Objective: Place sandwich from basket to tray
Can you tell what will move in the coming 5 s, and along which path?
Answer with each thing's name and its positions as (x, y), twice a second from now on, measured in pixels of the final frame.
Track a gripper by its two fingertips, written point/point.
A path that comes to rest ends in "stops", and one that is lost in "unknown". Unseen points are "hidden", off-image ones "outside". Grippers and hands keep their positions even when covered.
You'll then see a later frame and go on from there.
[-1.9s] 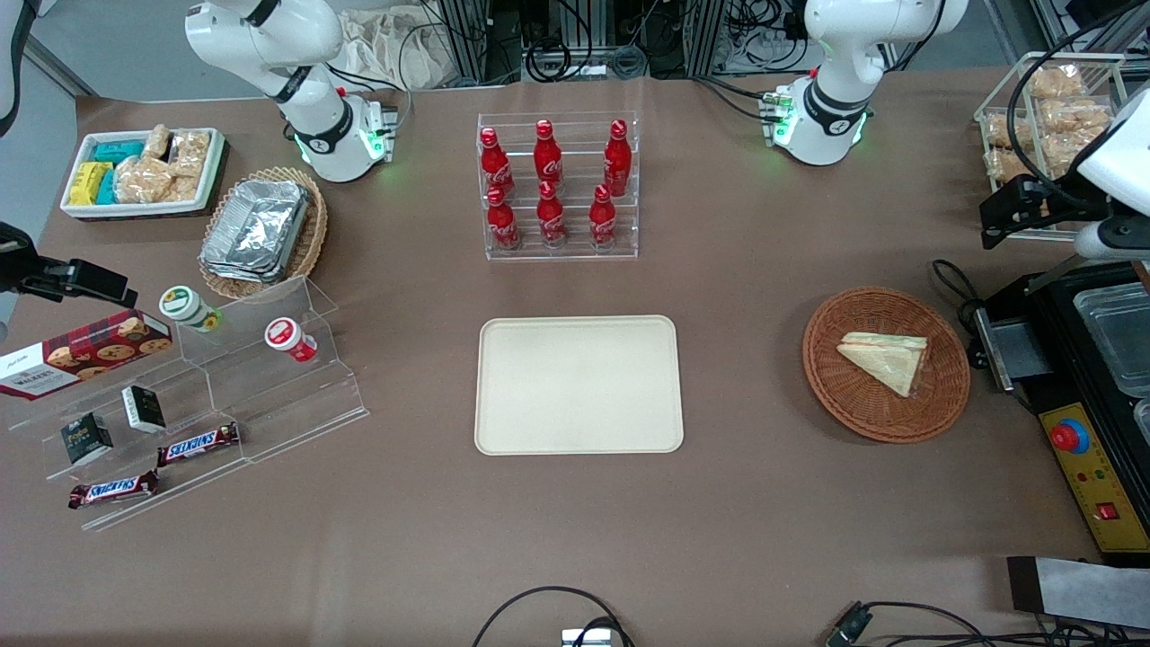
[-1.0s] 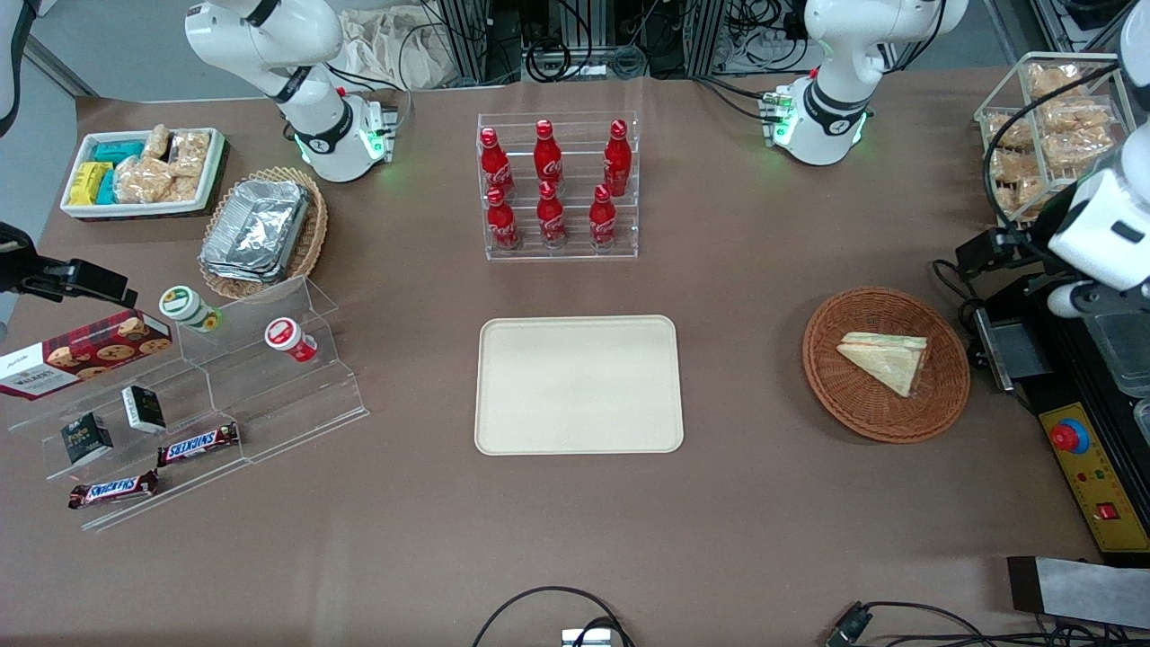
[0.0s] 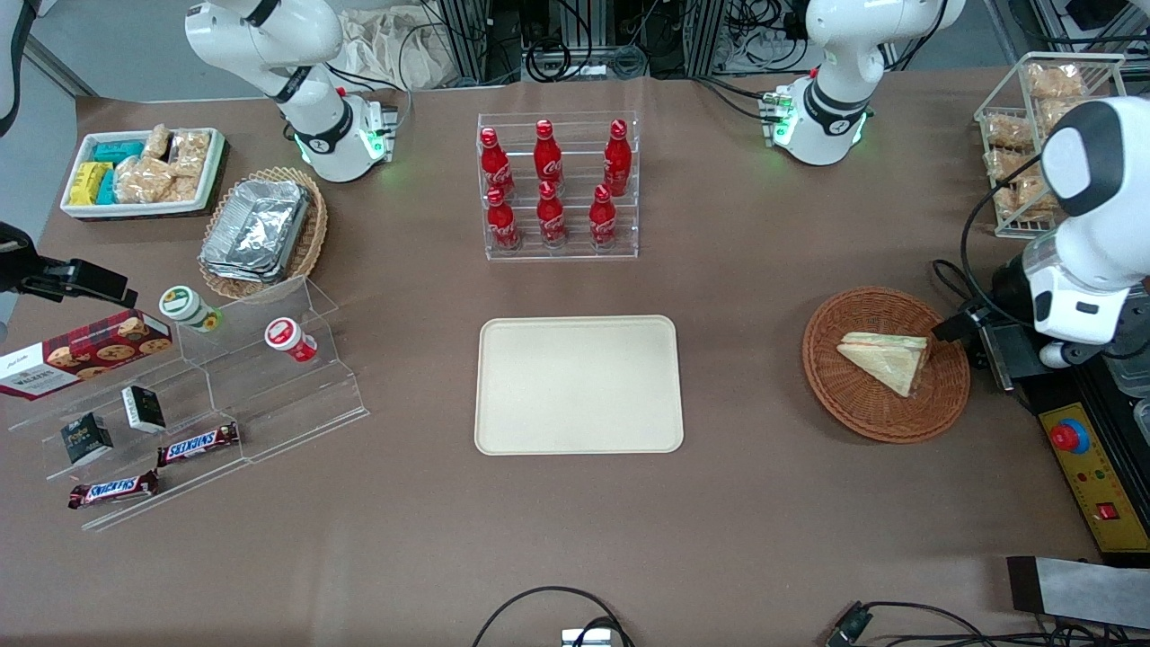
wrapped triangular sandwich: (888, 359) (888, 359) (888, 359) (888, 359) (888, 359) (885, 361) (881, 362) (876, 364) (876, 359) (872, 349) (836, 342)
gripper: (937, 334)/(982, 304) (918, 345)/(950, 310) (922, 348)/(950, 313) (915, 357)/(941, 322) (907, 368)/(929, 333) (900, 378)/(920, 342) (890, 380)/(908, 348) (888, 373)/(897, 359) (891, 369)/(899, 357) (890, 355)/(901, 344) (839, 345)/(854, 338)

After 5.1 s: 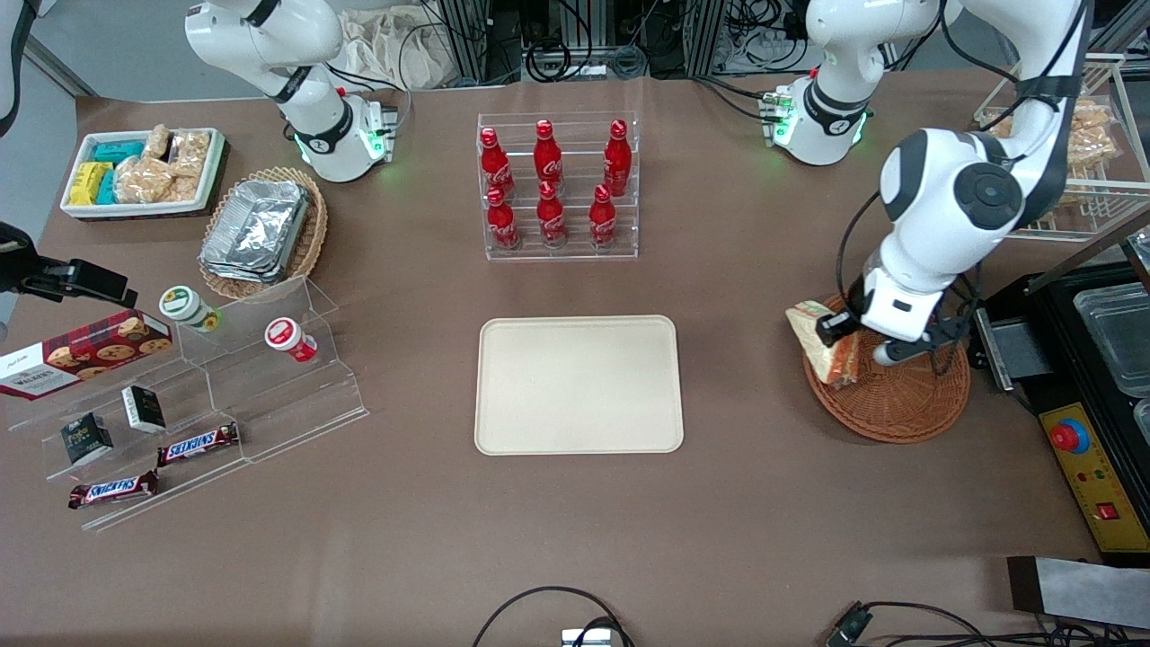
wrapped triangular sandwich: (823, 341) (775, 344) (737, 343) (696, 348) (668, 354) (659, 357) (652, 361) stops
gripper: (824, 343)/(841, 337) (773, 335)/(791, 333) (731, 330)/(750, 330) (684, 332)/(703, 333) (661, 342)/(679, 342) (648, 351)/(667, 352) (636, 363)/(654, 364) (633, 361)/(652, 361) (634, 364)/(653, 364) (627, 367)/(661, 366) (629, 373)/(665, 372)

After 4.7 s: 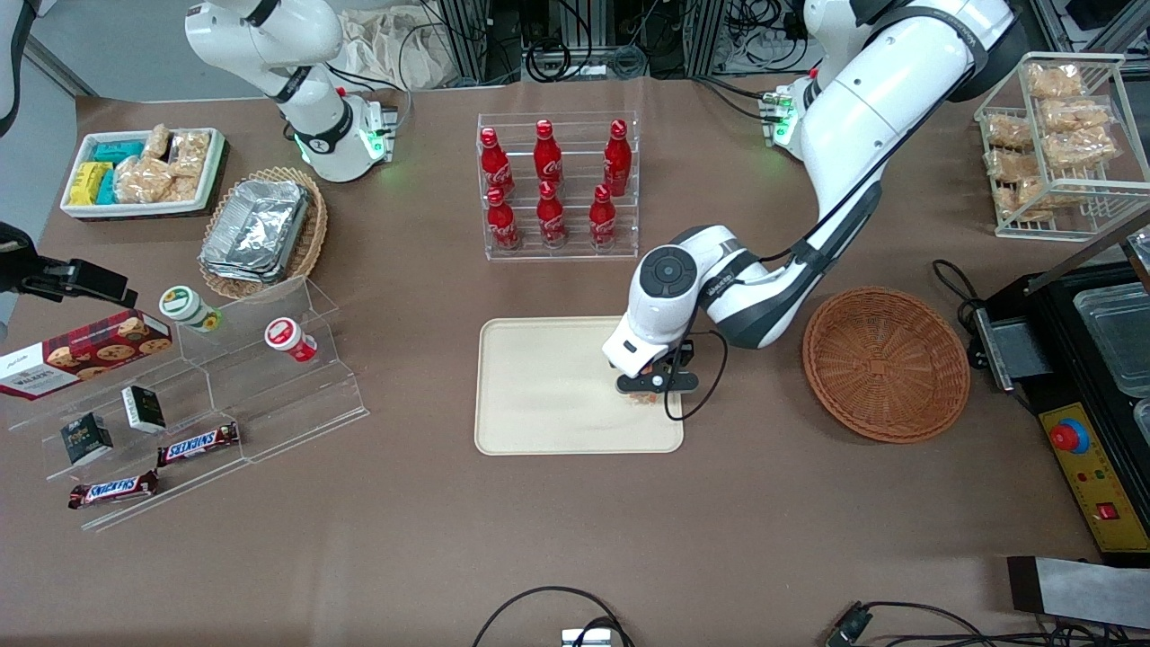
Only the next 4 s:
gripper: (627, 370)/(663, 369) (636, 380)/(673, 377) (663, 394)/(702, 388) (703, 417)/(744, 404) (715, 416)/(756, 402) (759, 409)/(810, 392) (800, 392)/(859, 378) (873, 354)/(937, 346) (909, 316)/(983, 310)

